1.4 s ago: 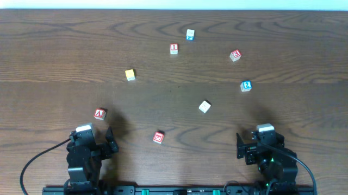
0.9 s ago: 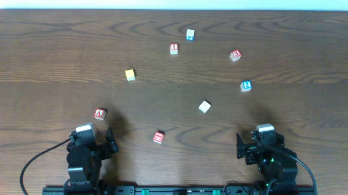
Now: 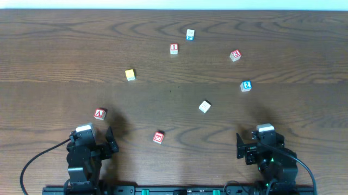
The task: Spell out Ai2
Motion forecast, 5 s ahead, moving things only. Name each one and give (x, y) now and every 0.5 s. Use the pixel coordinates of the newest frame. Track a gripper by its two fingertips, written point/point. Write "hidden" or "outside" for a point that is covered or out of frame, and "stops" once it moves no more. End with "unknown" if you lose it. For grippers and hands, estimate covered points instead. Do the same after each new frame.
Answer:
robot's right gripper: (238, 134)/(266, 130) (238, 134)/(266, 130) (238, 134)/(266, 130) (218, 136)/(239, 123) (218, 158)/(220, 133) (217, 119)/(218, 105) (206, 75)/(211, 68) (176, 36)/(196, 33) (159, 38)/(182, 34) (162, 47)/(184, 44) (164, 49)/(183, 46)

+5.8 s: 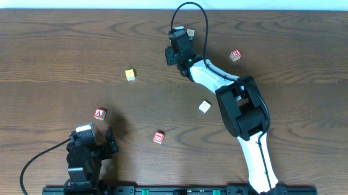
robot's right gripper: (171, 49)/(177, 48) (171, 49)/(177, 48) (177, 50)/(184, 49) (189, 80)/(195, 78) (185, 91)/(191, 91) (181, 89)/(187, 89) (177, 82)/(183, 83) (177, 85)/(183, 85) (177, 85)/(183, 85) (175, 87)/(185, 87) (166, 81)/(191, 81)

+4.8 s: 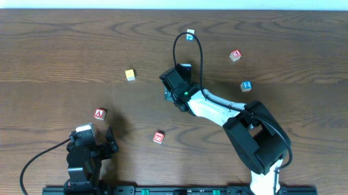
blue number 2 block: (246, 86) hidden hidden hidden hidden hidden hidden hidden hidden hidden (192, 84)
robot's right gripper: (171, 87)/(189, 88) (184, 44)/(213, 41) (236, 75)/(263, 73) (236, 86)/(261, 83) (241, 87)/(251, 86) (242, 87)/(250, 86) (218, 67)/(225, 66) (186, 80)/(193, 79) (188, 84)/(196, 83) (188, 84)/(197, 84) (187, 80)/(199, 80)

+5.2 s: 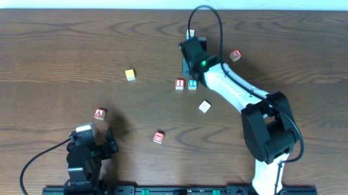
robot's left gripper: (83, 133)/(109, 128) (83, 133)/(109, 128) (83, 129)/(108, 123) (85, 120)/(109, 113) (79, 118)/(106, 113) (84, 118)/(109, 117) (90, 114)/(114, 116) (95, 115)/(110, 117) (96, 115)/(108, 116) (98, 115)/(106, 114) (98, 114)/(105, 113)
robot's right gripper: (189, 66)/(203, 66) (185, 49)/(204, 47) (200, 89)/(225, 84) (205, 98)/(234, 91) (206, 95)/(236, 87) (204, 90)/(235, 82) (203, 88)/(234, 80) (203, 87)/(234, 79) (202, 86)/(234, 78) (202, 84)/(233, 76) (201, 82)/(232, 74)

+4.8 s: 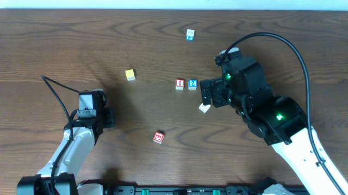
robot's left gripper: (98, 115)/(105, 114) (97, 107)/(103, 106) (131, 73)/(137, 74) (163, 75)/(169, 77) (161, 84)/(167, 84) (163, 86)/(169, 86) (162, 86)/(171, 87) (161, 77)/(172, 79) (154, 72)/(154, 72) (158, 87)/(158, 86) (159, 82)/(159, 82)
robot's right gripper: (201, 83)/(233, 75) (198, 73)/(230, 66) (229, 62)/(262, 61) (242, 63)/(274, 65) (242, 64)/(274, 65) (242, 64)/(274, 65) (242, 64)/(274, 65) (240, 64)/(269, 64) (217, 75)/(217, 75) (208, 81)/(208, 81) (205, 81)/(205, 81)

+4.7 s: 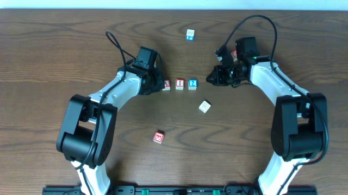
blue number 2 block: (192, 84) (192, 84) (191, 84) (190, 84) (188, 85) stops
robot's left gripper: (158, 85)/(158, 85) (159, 81)/(160, 81) (160, 82)/(160, 82) (158, 84)/(159, 84) (160, 85)/(161, 85) (161, 83)/(162, 83) (163, 82)/(164, 82) (164, 83)/(165, 83) (165, 84)/(165, 84) (165, 84)/(165, 84) (161, 85)/(161, 85)
robot's right gripper: (208, 79)/(208, 79) (203, 81)/(203, 81) (197, 82)/(197, 82) (197, 83)/(197, 83) (194, 84)/(194, 84) (192, 83)/(192, 83) (192, 82)/(192, 82) (191, 83)/(191, 83) (191, 83)/(191, 83) (192, 84)/(192, 84) (198, 82)/(198, 82)

